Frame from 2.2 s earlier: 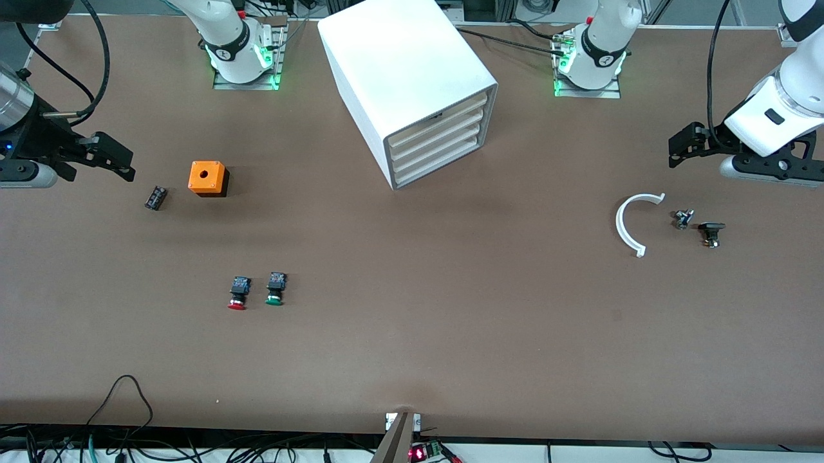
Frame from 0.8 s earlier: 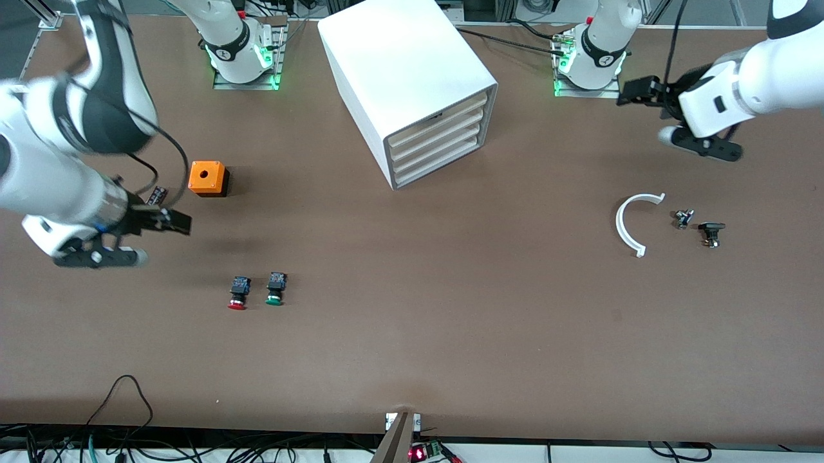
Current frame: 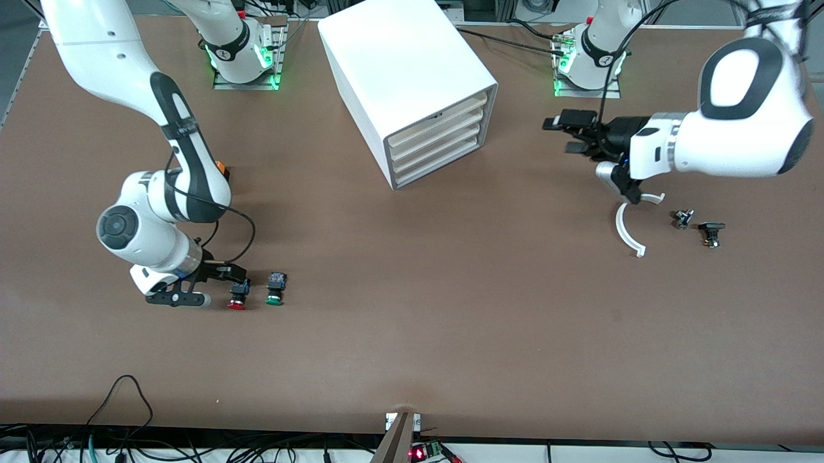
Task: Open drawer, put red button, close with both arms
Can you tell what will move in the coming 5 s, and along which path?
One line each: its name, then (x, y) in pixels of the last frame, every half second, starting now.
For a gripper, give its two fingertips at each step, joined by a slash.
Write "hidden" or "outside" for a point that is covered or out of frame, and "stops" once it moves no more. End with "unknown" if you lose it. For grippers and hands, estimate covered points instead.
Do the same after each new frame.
red push button: (239, 292) (239, 292) (239, 292) (237, 294) (225, 293) (217, 274) (227, 240) (276, 219) (328, 209) (379, 200) (430, 190)
white cabinet drawer: (412, 82) (412, 82) (412, 82) (412, 82) (412, 82) (414, 87) (421, 102) (440, 131) (444, 138) (448, 144) (452, 150)
robot's left gripper: (545, 124)/(566, 146) (505, 139)/(513, 165) (472, 140)/(473, 161) (459, 132)/(460, 146) (454, 122)/(454, 133) (454, 124)/(454, 127) (461, 137)/(461, 140) (482, 164)/(482, 167) (497, 182)/(497, 185) (511, 183)/(514, 195) (537, 180)/(553, 193)
robot's right gripper: (206, 278)/(240, 280) (219, 280)/(252, 282) (232, 283)/(248, 284) (233, 285)/(248, 286) (218, 283)/(234, 283) (203, 264)/(220, 265) (223, 222)/(242, 226) (274, 200)/(293, 206) (310, 195)/(327, 204) (376, 193)/(389, 205) (439, 178)/(449, 191)

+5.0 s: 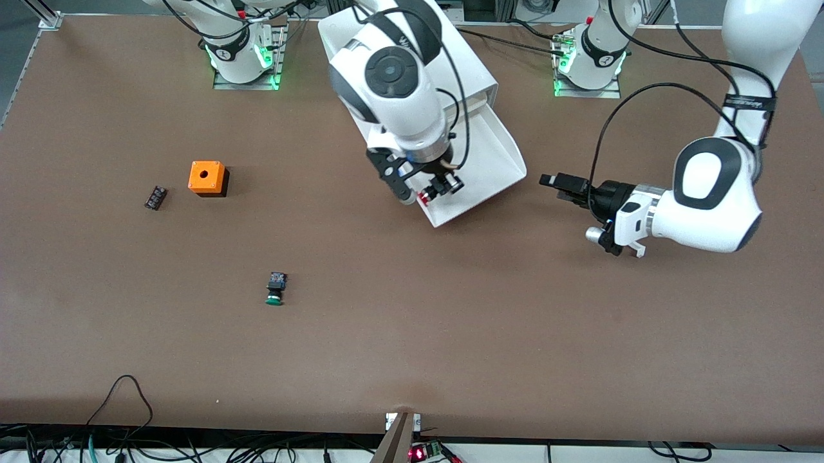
red push button: (435, 189) (448, 186) (460, 183) (461, 185) (461, 185) (461, 185) (461, 185) (457, 182) (447, 170) (434, 151) (429, 141)
white cabinet drawer: (452, 150) (452, 150) (452, 150) (452, 150) (452, 150) (452, 150) (452, 150) (449, 147) (439, 134) (428, 114) (419, 97)
robot's left gripper: (541, 180)/(557, 193) (572, 184)/(601, 192) (598, 192)/(640, 199) (616, 202)/(664, 210) (605, 225)/(652, 222) (540, 240)/(578, 227) (495, 234)/(526, 218) (473, 216)/(504, 201) (457, 198)/(489, 185) (444, 179)/(476, 168) (435, 162)/(467, 151)
robot's right gripper: (443, 175)/(453, 188) (463, 165)/(472, 178) (467, 169)/(476, 182) (455, 174)/(473, 204) (389, 197)/(416, 228) (292, 208)/(331, 230) (211, 216)/(256, 226) (161, 204)/(206, 209) (140, 181)/(187, 185) (123, 179)/(170, 184) (100, 162)/(149, 167)

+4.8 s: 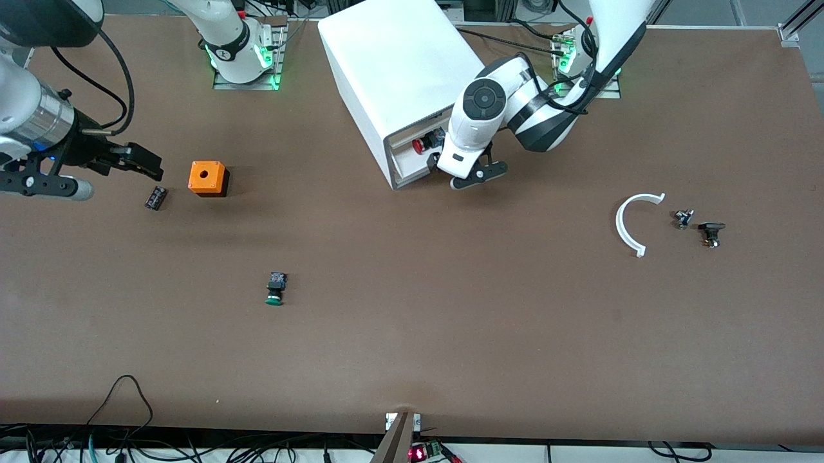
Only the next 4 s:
white cabinet drawer: (422, 104) (415, 88) stops
robot's left gripper: (439, 168)/(471, 157) (432, 157)/(464, 146) (430, 155)/(462, 144) (427, 152)/(459, 142) (428, 154)/(460, 144) (458, 167)/(496, 157) (518, 184)/(562, 182) (580, 192)/(628, 198) (632, 185)/(685, 195)
robot's right gripper: (109, 170)/(158, 176) (88, 152)/(138, 158) (83, 152)/(135, 155) (81, 154)/(132, 155) (83, 156)/(134, 157) (70, 159)/(124, 159) stops

